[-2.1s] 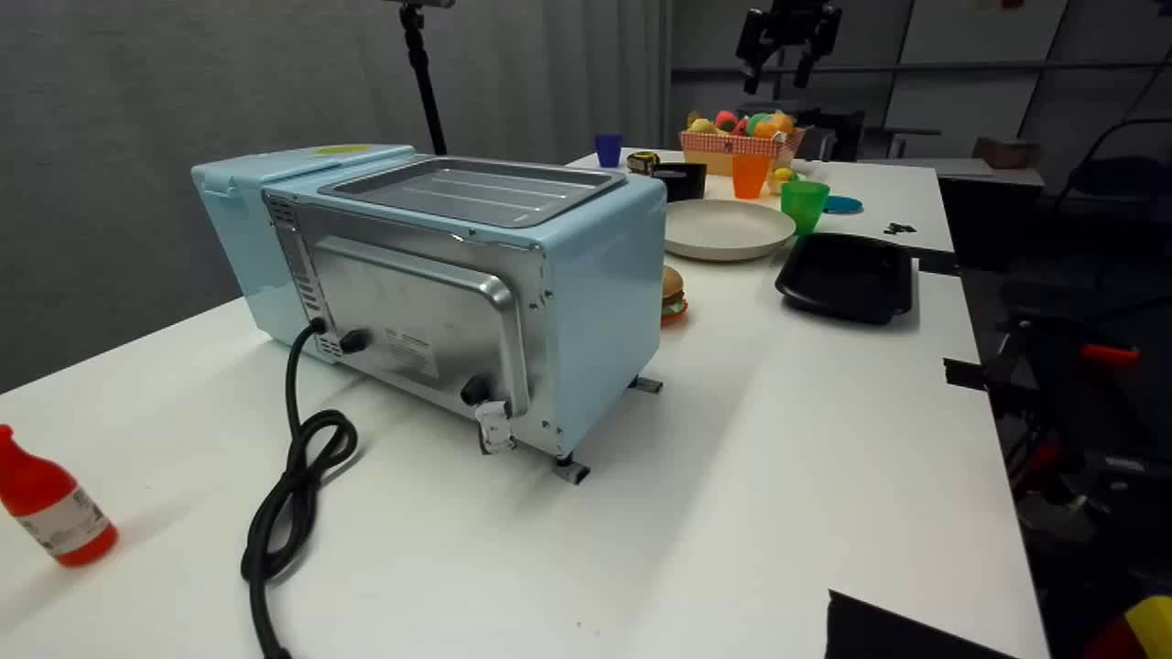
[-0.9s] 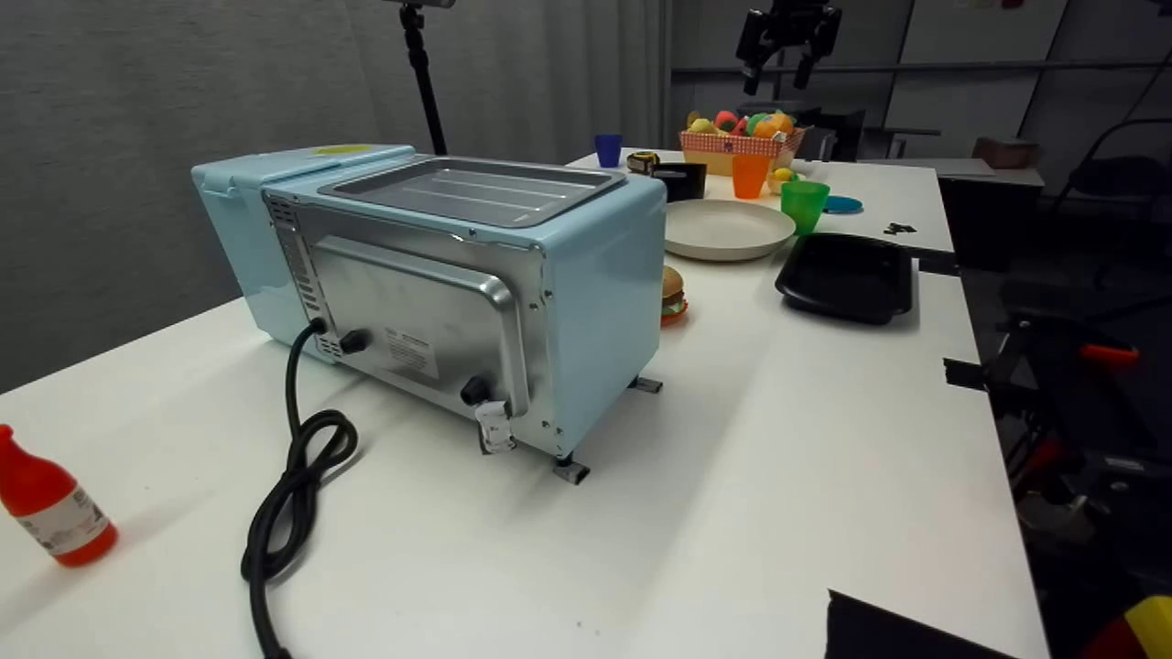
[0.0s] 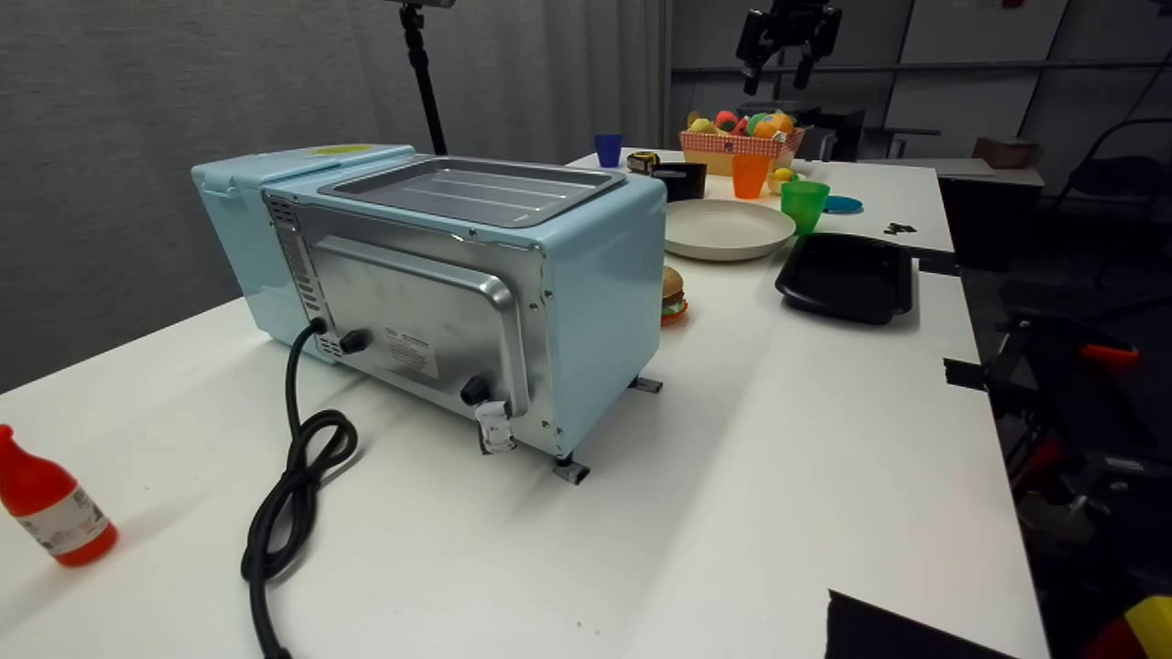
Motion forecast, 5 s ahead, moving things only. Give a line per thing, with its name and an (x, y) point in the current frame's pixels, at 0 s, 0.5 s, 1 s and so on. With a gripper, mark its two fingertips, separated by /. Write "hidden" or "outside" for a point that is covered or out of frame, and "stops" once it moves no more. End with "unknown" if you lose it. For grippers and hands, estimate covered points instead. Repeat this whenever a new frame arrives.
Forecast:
gripper: (797, 86)/(752, 93) (797, 89)/(752, 96) (802, 107)/(758, 116) (821, 120)/(783, 132) (842, 138)/(811, 150) (847, 160)/(824, 171) (842, 177)/(823, 189) (836, 191)/(820, 204) (819, 191)/(804, 206) (808, 193)/(793, 208) (803, 197)/(791, 210)

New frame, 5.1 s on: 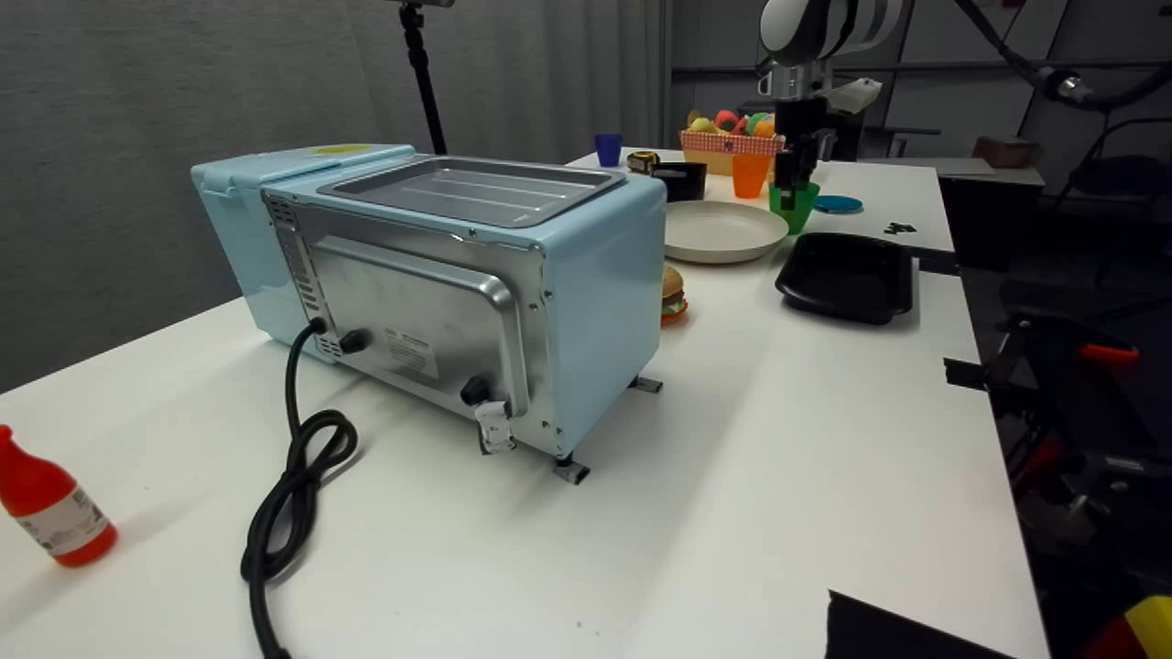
green plastic cup: (791, 207) (759, 187) (728, 167) (691, 156) (658, 142) (647, 123) (658, 93) (662, 75) stops
yellow toy fry: hidden hidden hidden hidden hidden hidden hidden hidden hidden (701, 111) (724, 189)
gripper: (802, 196)/(790, 209) (782, 179)/(770, 191) (741, 157)/(726, 169) (707, 149)/(686, 156) (664, 135)/(639, 139) (661, 125)/(640, 134) (675, 86)/(652, 88) (679, 76)/(656, 76) (676, 83)/(656, 85) (684, 88)/(666, 89) (678, 81)/(657, 81)

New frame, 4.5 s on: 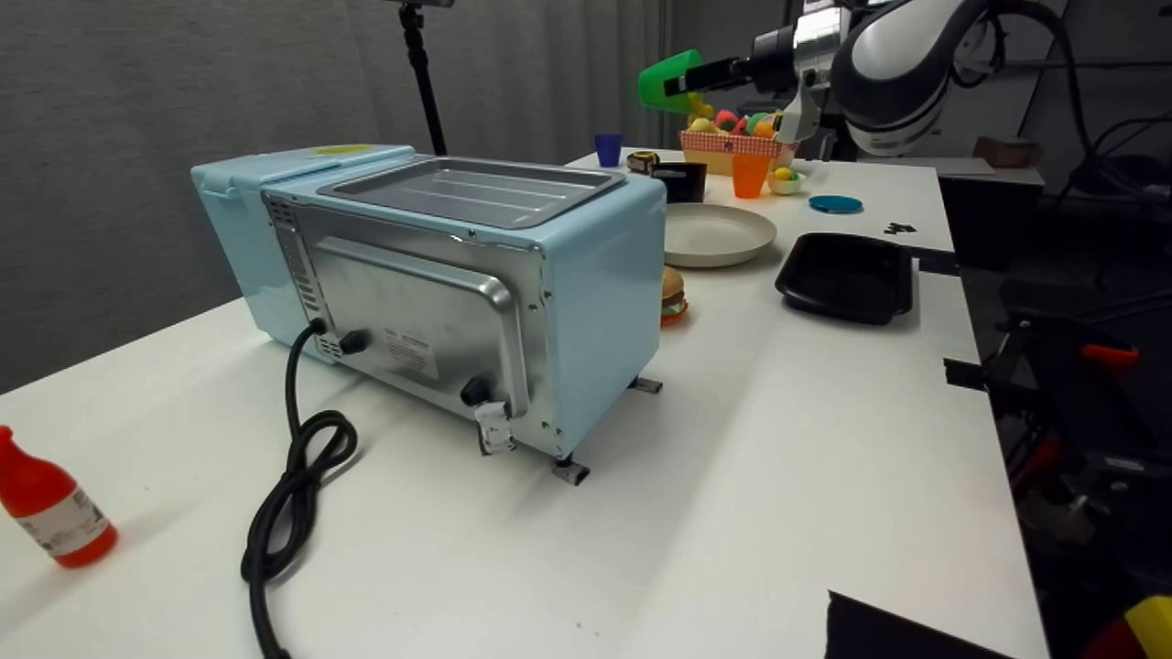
green plastic cup: (670, 82) (665, 77) (657, 73) (641, 32) (638, 19) (640, 15) (646, 24) (659, 51) (672, 79) (705, 109) (748, 142)
yellow toy fry: (700, 106) (722, 184) (736, 231) stops
yellow toy fry: hidden hidden (677, 95) (662, 60) (680, 112) (706, 189) (721, 234) stops
yellow toy fry: hidden hidden hidden (654, 44) (667, 104) (684, 178) (694, 223) stops
gripper: (683, 88)/(665, 89) (679, 81)/(658, 81) (668, 79)/(645, 79) (651, 41)/(627, 34) (648, 5)/outside (654, 12)/outside (658, 29)/(635, 18) (653, 46)/(624, 39) (669, 81)/(637, 80) (725, 103)/(692, 109) (764, 135)/(731, 146)

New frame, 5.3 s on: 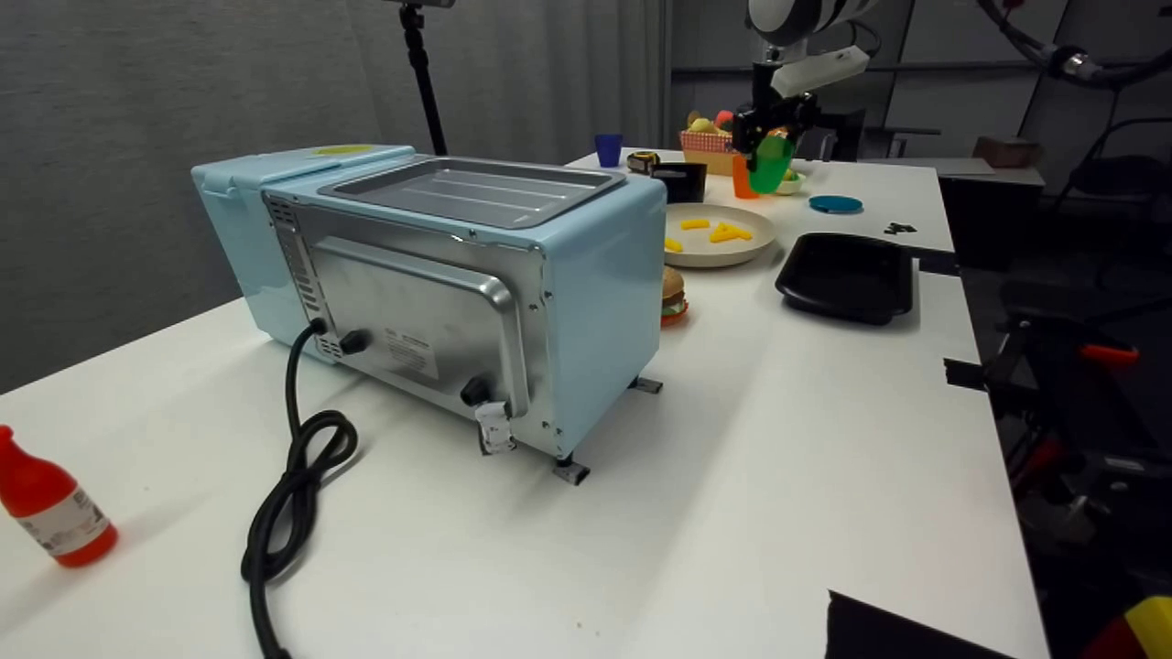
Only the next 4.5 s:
green plastic cup: (771, 165) (795, 186) (806, 205) (802, 212) stops
gripper: (787, 156)/(753, 168) (813, 175)/(779, 190) (828, 191)/(793, 206) (824, 202)/(787, 216) (827, 197)/(782, 214) (817, 182)/(773, 197) (778, 137)/(734, 145) (751, 103)/(707, 104) (749, 95)/(704, 94) (749, 95)/(704, 94)

